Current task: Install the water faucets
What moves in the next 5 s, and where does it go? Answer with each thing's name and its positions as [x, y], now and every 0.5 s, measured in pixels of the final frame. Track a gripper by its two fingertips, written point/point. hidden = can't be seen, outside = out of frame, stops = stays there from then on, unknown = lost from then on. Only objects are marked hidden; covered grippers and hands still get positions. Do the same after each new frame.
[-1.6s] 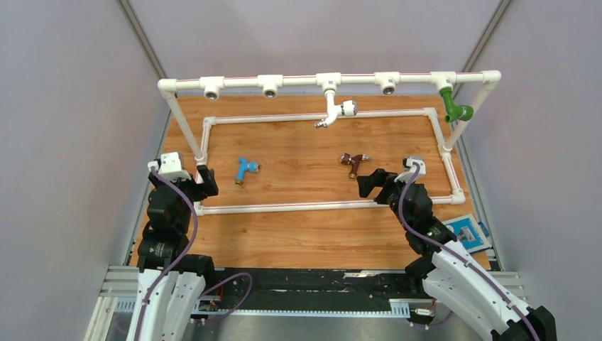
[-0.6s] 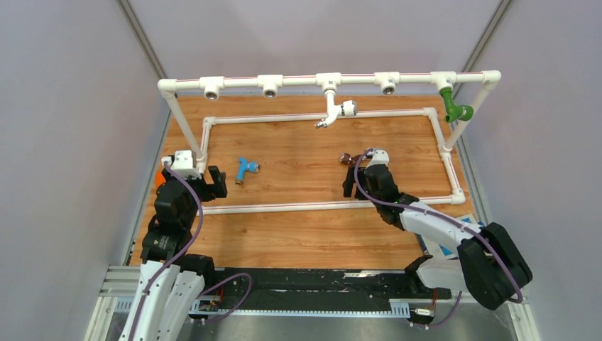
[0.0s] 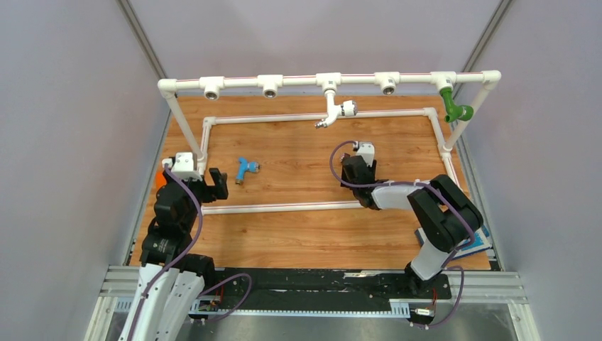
brown faucet: [354, 163] [343, 160] [330, 164] [311, 192] [306, 203] [304, 207] [305, 203] [269, 160] [238, 155] [240, 160] [238, 154]
robot's left gripper: [197, 174]/[225, 173] [210, 170]/[236, 174] [243, 166]/[262, 181] [279, 173]/[285, 204] [296, 187]/[293, 217] [302, 194]/[299, 212] [298, 201]/[298, 201] [268, 168]/[270, 170] [239, 165]/[241, 165] [245, 170]/[247, 169] [243, 164]/[244, 163]
robot's right gripper: [348, 176]/[364, 177] [352, 175]/[356, 175] [335, 177]/[340, 175] [322, 203]/[324, 198] [321, 212]/[321, 206] [318, 216]/[318, 210] [317, 223]/[317, 201] [322, 187]/[333, 156] [318, 116]/[338, 82] [369, 89]/[390, 60] [356, 80]/[361, 69]

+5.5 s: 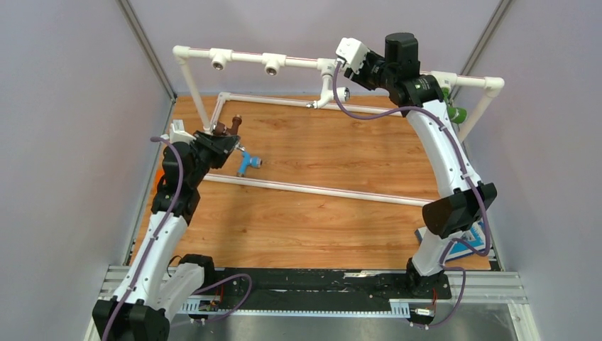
brown faucet: [229, 132] [211, 99] [217, 91] [215, 86] [216, 84] stops
white pipe frame with fittings: [335, 126] [342, 133] stops
blue and white box: [451, 240] [456, 249] [457, 252] stops
robot's left gripper: [235, 138]/[236, 136] [220, 105]/[220, 102] [219, 88]/[218, 85] [220, 92]/[219, 89] [221, 90]/[220, 87] stops
robot's right gripper: [360, 72]/[365, 62] [367, 81]/[375, 71] [367, 84]/[376, 73] stops

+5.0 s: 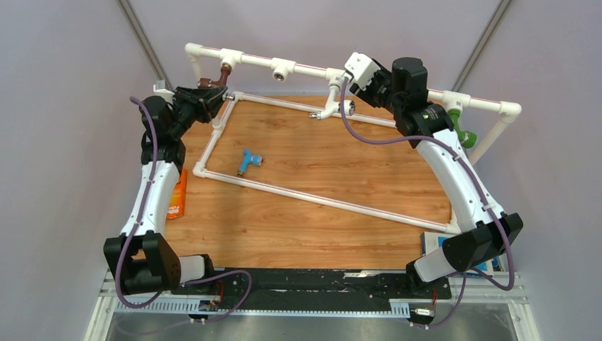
robot's right gripper: [364, 86]/[372, 75] [364, 86]/[372, 75] [364, 86]/[372, 75] [363, 86]/[371, 75] [363, 86]/[371, 75] [363, 86]/[371, 75] [362, 86]/[370, 75] [363, 85]/[370, 74] [363, 84]/[371, 74] [363, 84]/[371, 73] [358, 100]/[381, 71]

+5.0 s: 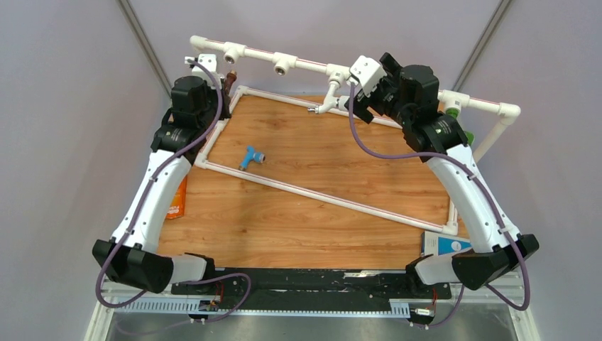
brown faucet: [224, 87] [247, 119] [275, 156] [275, 177] [283, 174] [281, 168] [280, 164] [279, 163] [278, 162] [277, 163] [270, 161]
robot's left gripper: [223, 98]/[227, 98] [251, 130]/[253, 130] [273, 168]/[275, 169] [283, 193]/[284, 194] [276, 185]/[287, 192] [276, 172]/[282, 174] [277, 175]/[281, 175] [276, 173]/[277, 172] [273, 170]/[276, 168] [274, 167]/[277, 165] [273, 165]/[274, 164]
robot's right gripper: [358, 99]/[381, 70] [358, 112]/[383, 76] [298, 181]/[299, 146] [297, 190]/[297, 171] [298, 185]/[299, 177] [293, 181]/[295, 174] [292, 177]/[295, 170] [291, 175]/[293, 167] [290, 174]/[293, 167] [289, 176]/[292, 168] [289, 180]/[295, 162]

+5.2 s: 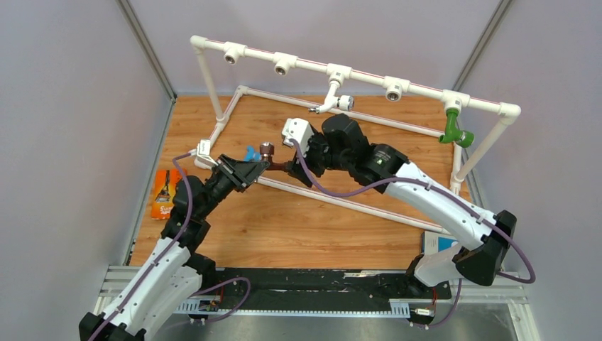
brown faucet: [268, 160] [244, 135] [227, 105] [212, 86] [195, 75] [185, 76] [187, 88] [194, 83] [191, 77] [190, 74] [191, 72]
white pipe frame with fittings: [345, 135] [345, 135] [345, 135] [344, 134] [343, 134] [336, 134] [326, 134] stops
robot's left gripper: [266, 162]/[267, 161] [233, 136]/[233, 133] [224, 108]/[224, 104] [210, 91]/[209, 86] [193, 76]/[190, 71] [183, 79]/[180, 75] [186, 92]/[183, 88] [193, 87]/[190, 82] [190, 80]/[187, 76] [190, 78]/[187, 73] [190, 75]/[188, 70]
robot's right gripper: [291, 172]/[300, 147] [368, 100]/[394, 75] [373, 91]/[390, 67] [370, 80]/[372, 75] [368, 80]/[374, 73] [359, 81]/[365, 74] [348, 82]/[354, 75] [358, 82]/[358, 82] [353, 94]/[358, 89] [359, 95]/[384, 72] [391, 102]/[414, 77]

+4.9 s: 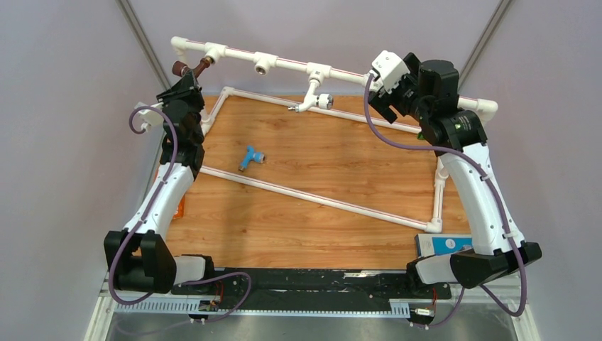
robot's left gripper: [190, 75]/[188, 71] [190, 75]/[188, 70] [193, 74]/[191, 69] [194, 74]/[192, 69] [198, 75]/[195, 71] [202, 73]/[200, 69] stops
robot's right gripper: [386, 100]/[410, 75] [393, 91]/[402, 80] [394, 90]/[399, 81] stops

